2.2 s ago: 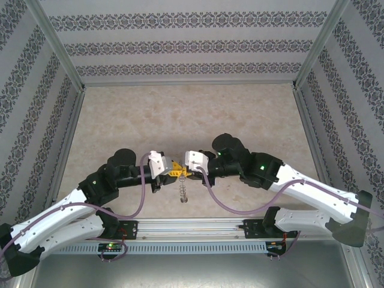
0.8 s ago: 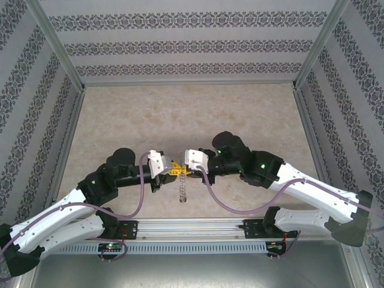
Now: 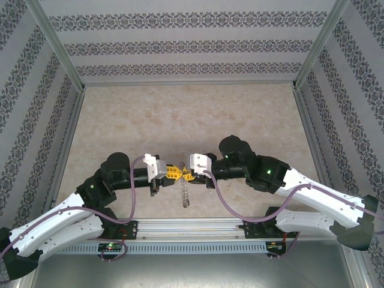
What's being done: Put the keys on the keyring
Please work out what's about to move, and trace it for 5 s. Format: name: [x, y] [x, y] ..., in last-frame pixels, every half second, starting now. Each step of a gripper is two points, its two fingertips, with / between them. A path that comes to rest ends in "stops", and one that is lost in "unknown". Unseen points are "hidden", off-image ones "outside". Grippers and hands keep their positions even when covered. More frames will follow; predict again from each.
large metal keyring disc: [184, 185] [183, 185] [180, 185] [178, 185] [175, 185] [178, 185] [176, 184] [180, 184] [182, 184] [182, 185] [182, 179]
robot's right gripper: [184, 176]/[184, 172] [184, 172]/[184, 172] [183, 174]/[183, 172] [184, 175]/[184, 174] [183, 175]/[183, 175] [191, 179]/[192, 169] [185, 178]/[185, 170] [185, 178]/[185, 170] [185, 178]/[185, 171] [184, 175]/[184, 175] [183, 171]/[183, 171]

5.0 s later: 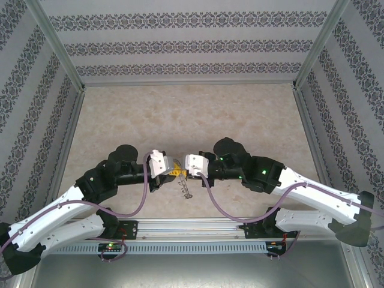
large metal keyring disc: [182, 179] [181, 185] [181, 183] [180, 182] [175, 183] [175, 186] [177, 189] [179, 191] [180, 186] [181, 180] [181, 174]
robot's left gripper: [181, 170]/[181, 172] [180, 175]/[180, 176] [181, 174]/[181, 175] [180, 172]/[181, 172] [179, 173]/[179, 173] [180, 174]/[180, 175] [181, 173]/[181, 174] [179, 173]/[179, 173] [181, 172]/[181, 172] [183, 167]/[183, 168] [175, 156]/[180, 168]
robot's right gripper: [183, 171]/[183, 171] [183, 177]/[183, 172] [183, 175]/[183, 175] [183, 172]/[183, 172] [181, 177]/[181, 171] [183, 180]/[183, 171] [178, 183]/[179, 172] [182, 176]/[182, 173] [186, 172]/[187, 171] [187, 167]/[187, 166] [188, 163]/[188, 163]

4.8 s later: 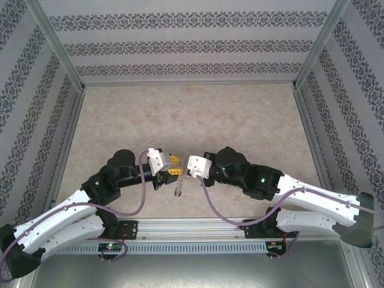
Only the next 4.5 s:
large metal keyring disc: [181, 176] [181, 170] [177, 140] [179, 133] [182, 142] [185, 150] [188, 157] stops
robot's left gripper: [180, 162]/[183, 170] [166, 154]/[173, 165] [154, 152]/[164, 161] [153, 152]/[163, 161] [154, 152]/[165, 161] [154, 152]/[165, 161] [154, 152]/[164, 161] [155, 147]/[175, 157] [118, 133]/[141, 131] [106, 138]/[129, 135]
robot's right gripper: [188, 165]/[188, 164] [188, 154]/[188, 153] [180, 131]/[180, 130] [179, 127]/[179, 127] [182, 134]/[182, 134] [194, 166]/[194, 166] [193, 172]/[199, 170] [212, 140]/[230, 131] [247, 143]/[268, 141] [241, 139]/[261, 136]

